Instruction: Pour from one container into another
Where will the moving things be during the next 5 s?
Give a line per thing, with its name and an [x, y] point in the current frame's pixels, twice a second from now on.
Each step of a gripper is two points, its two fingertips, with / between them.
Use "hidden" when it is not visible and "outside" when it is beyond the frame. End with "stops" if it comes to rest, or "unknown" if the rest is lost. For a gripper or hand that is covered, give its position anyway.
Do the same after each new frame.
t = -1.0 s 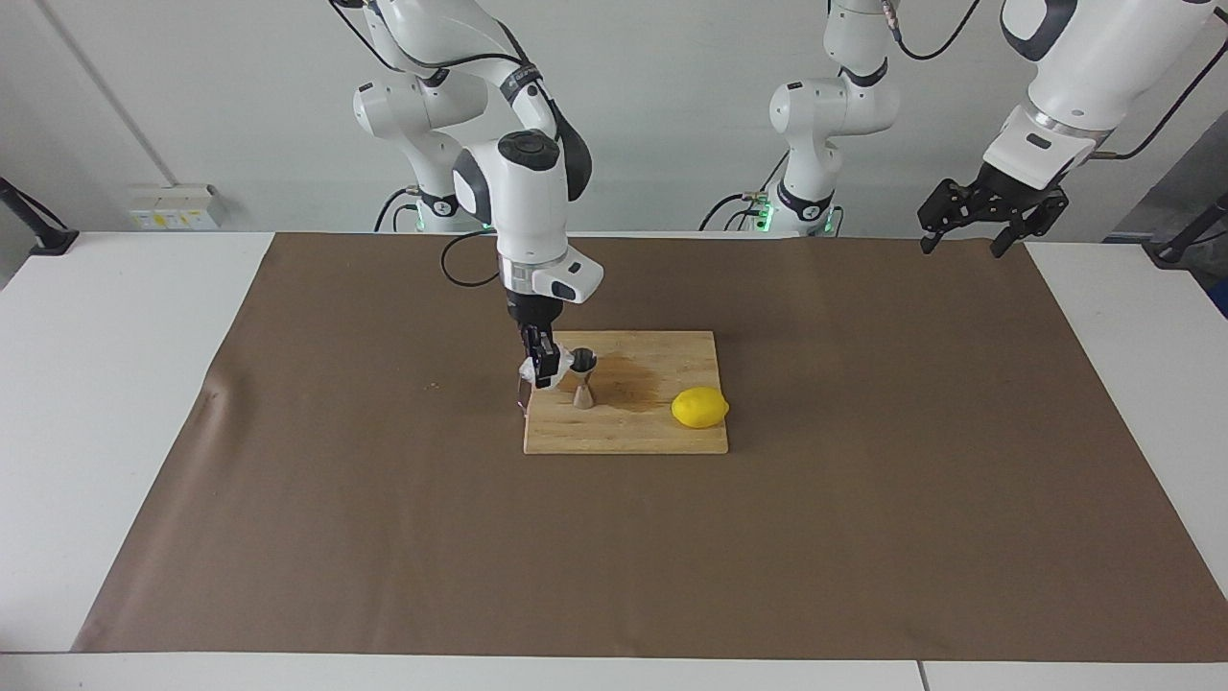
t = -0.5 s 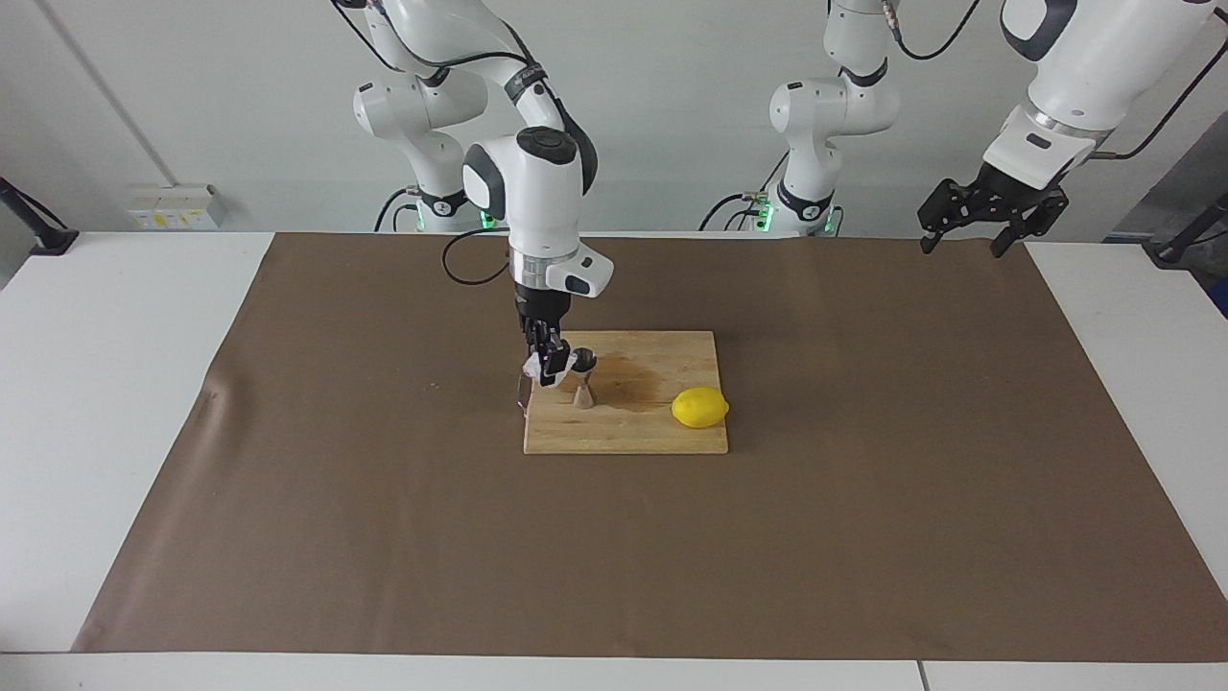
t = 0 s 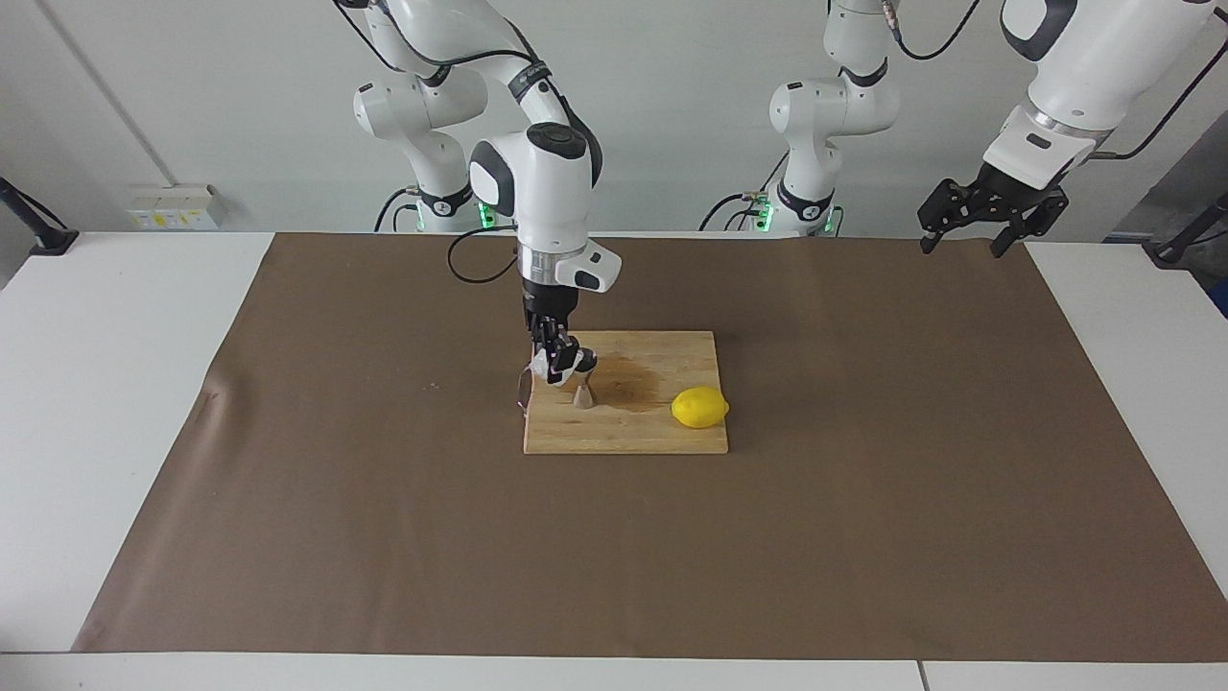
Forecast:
small clear cup: [553, 365] [553, 365] [555, 365] [557, 365] [558, 362] [557, 357] [532, 349] [481, 356] [436, 367] [428, 374] [428, 374]
robot's right gripper: [554, 381]/[542, 362] [555, 380]/[543, 362] [554, 381]/[543, 363] [555, 380]/[546, 361] [556, 379]/[549, 360] [550, 379]/[545, 358] [524, 370]/[524, 347] [473, 379]/[476, 354] [433, 387]/[437, 363] [426, 393]/[430, 370] [425, 393]/[428, 370]

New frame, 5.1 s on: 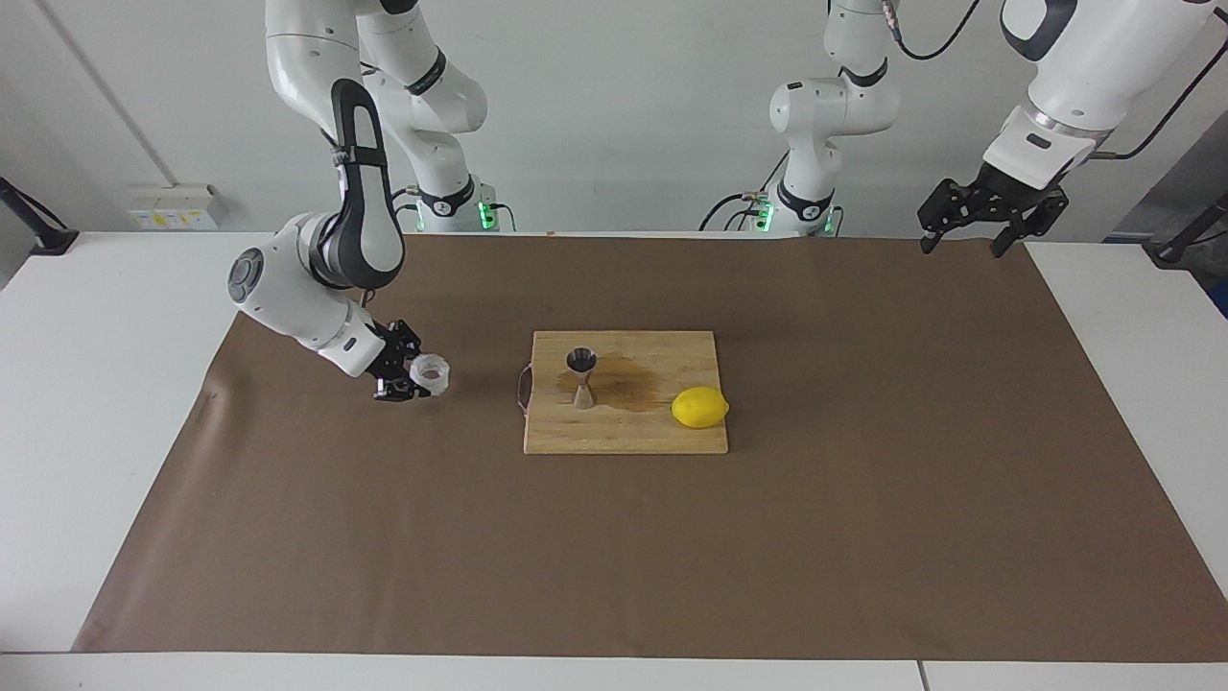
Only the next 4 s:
robot's right gripper: [424, 393]/[427, 370] [409, 401]/[418, 357] [381, 390]/[395, 345] [331, 369]/[363, 322] [318, 357]/[374, 320] [321, 336]/[391, 322] [306, 298]/[376, 297] [290, 283]/[358, 284] [277, 273]/[343, 278]

